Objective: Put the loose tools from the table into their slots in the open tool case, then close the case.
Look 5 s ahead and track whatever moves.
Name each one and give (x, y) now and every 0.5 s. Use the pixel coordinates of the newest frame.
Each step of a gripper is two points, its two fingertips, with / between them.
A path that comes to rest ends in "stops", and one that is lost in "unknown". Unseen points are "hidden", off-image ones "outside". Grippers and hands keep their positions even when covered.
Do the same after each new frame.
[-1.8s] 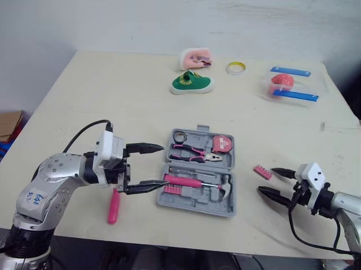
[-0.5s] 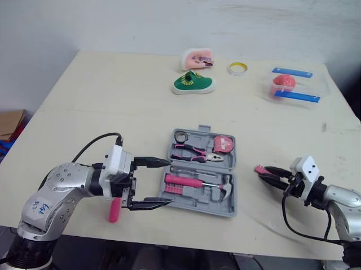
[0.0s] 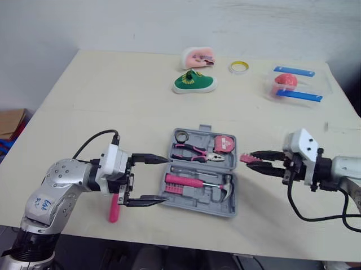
pink bit holder: (250, 159) (212, 193) (206, 193) (200, 192) (195, 192) (192, 193) (191, 193) (191, 190) (191, 187) stops
grey tool case: (199, 172) (199, 172) (199, 172) (197, 171) (193, 171) (191, 172) (192, 171) (193, 169) stops
left gripper: (170, 161)/(169, 199) (166, 172)/(165, 209) (166, 174)/(166, 211) (165, 176)/(166, 214) (164, 177)/(166, 215) (161, 179)/(164, 216) (160, 178)/(162, 215) (159, 175)/(162, 212) (159, 173)/(162, 209) (159, 171)/(162, 207) (152, 165)/(157, 199)
right gripper: (250, 154)/(246, 165) (210, 186)/(208, 199) (204, 185)/(203, 197) (199, 184)/(197, 196) (195, 184)/(193, 196) (192, 186)/(189, 198) (191, 185)/(189, 197) (192, 182)/(191, 194) (193, 178)/(193, 191) (193, 185)/(192, 190) (200, 183)/(201, 188)

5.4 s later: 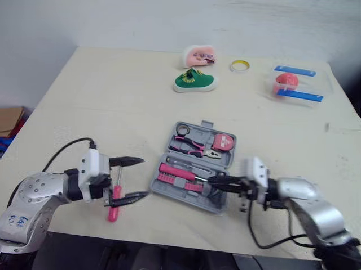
pink-handled screwdriver: (115, 195) (115, 195) (115, 195) (115, 195) (116, 193) (118, 188) (133, 175) (162, 177) (185, 191) (185, 194) (187, 193)
left gripper: (145, 160)/(151, 192) (73, 153)/(93, 171) (50, 167)/(76, 178) (75, 176)/(102, 185) (94, 188)/(120, 193) (105, 194)/(122, 195) (122, 180)/(131, 187) (154, 171)/(155, 183) (171, 181)/(169, 191) (172, 184)/(169, 194) (177, 181)/(175, 191)
right gripper: (207, 179)/(210, 185) (287, 165)/(273, 182) (303, 167)/(285, 192) (260, 155)/(250, 190) (235, 155)/(233, 196) (233, 164)/(233, 204) (241, 161)/(238, 199) (246, 156)/(240, 189) (248, 158)/(240, 193) (245, 165)/(239, 202) (249, 173)/(242, 209)

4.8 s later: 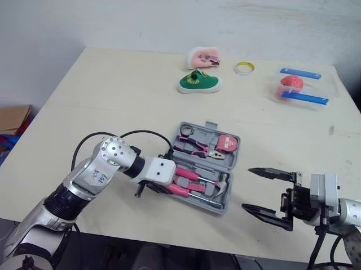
pink bit holder: (197, 187) (196, 187) (195, 187) (195, 187) (196, 187) (197, 187) (197, 188) (198, 192) (198, 201) (198, 208) (199, 208)
pink-handled screwdriver: (187, 194) (186, 193) (185, 193) (185, 193) (185, 193) (187, 194) (187, 194) (188, 199) (188, 208) (189, 216) (190, 216)
grey tool case: (199, 168) (199, 168) (199, 168) (199, 168) (199, 168) (199, 168) (199, 169) (199, 172) (197, 179) (196, 185) (197, 184)
left gripper: (175, 184)/(172, 194) (181, 176)/(180, 186) (185, 177)/(185, 184) (186, 187)/(185, 190) (185, 180)/(183, 183) (178, 158)/(178, 161) (175, 155)/(174, 158) (170, 156)/(169, 159) (162, 164)/(163, 168) (156, 168)/(159, 173) (154, 154)/(165, 163)
right gripper: (248, 170)/(241, 205) (250, 178)/(244, 214) (253, 184)/(246, 219) (255, 183)/(247, 217) (256, 178)/(246, 208) (260, 170)/(246, 192) (245, 174)/(239, 184) (235, 177)/(234, 180) (233, 180)/(232, 183) (231, 180)/(231, 183) (228, 171)/(227, 175)

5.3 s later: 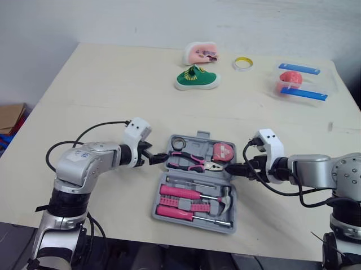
pink-handled screwdriver: (191, 217) (188, 216) (187, 214) (190, 205) (192, 196) (194, 189) hidden hidden hidden hidden hidden
grey tool case: (197, 183) (196, 183) (194, 182) (197, 178) (199, 175) (200, 173) (199, 174) (198, 176) (196, 175) (195, 167) (202, 169)
left gripper: (153, 145)/(169, 156) (161, 148)/(171, 156) (165, 149)/(171, 156) (156, 147)/(165, 159) (147, 145)/(159, 162) (142, 144)/(155, 164) (152, 150)/(161, 164) (162, 155)/(166, 163) (170, 162)/(171, 165) (170, 173)/(170, 177) (172, 149)/(173, 152)
right gripper: (227, 166)/(225, 169) (227, 168)/(224, 172) (229, 168)/(225, 173) (239, 161)/(230, 171) (250, 153)/(236, 169) (256, 150)/(238, 169) (243, 164)/(232, 178) (231, 179)/(225, 186) (220, 184)/(220, 188) (218, 156)/(217, 159) (244, 166)/(243, 169)

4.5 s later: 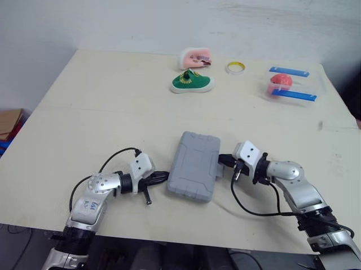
grey tool case: (195, 167) (202, 169) (200, 169) (198, 169) (196, 169) (195, 169) (194, 169) (193, 169) (190, 169) (193, 169) (196, 169)
left gripper: (170, 173)/(170, 177) (172, 149)/(173, 152) (185, 155)/(186, 158) (199, 161)/(199, 164) (206, 164)/(206, 167) (206, 164)/(206, 167) (206, 164)/(206, 167) (204, 163)/(204, 166) (202, 162)/(202, 165) (178, 145)/(179, 148) (113, 138)/(123, 153)
right gripper: (218, 156)/(217, 159) (244, 166)/(243, 169) (236, 170)/(235, 173) (227, 174)/(226, 177) (224, 176)/(224, 179) (226, 174)/(225, 176) (220, 169)/(219, 172) (216, 170)/(215, 173) (212, 171)/(212, 175) (233, 170)/(233, 174) (280, 158)/(273, 177)

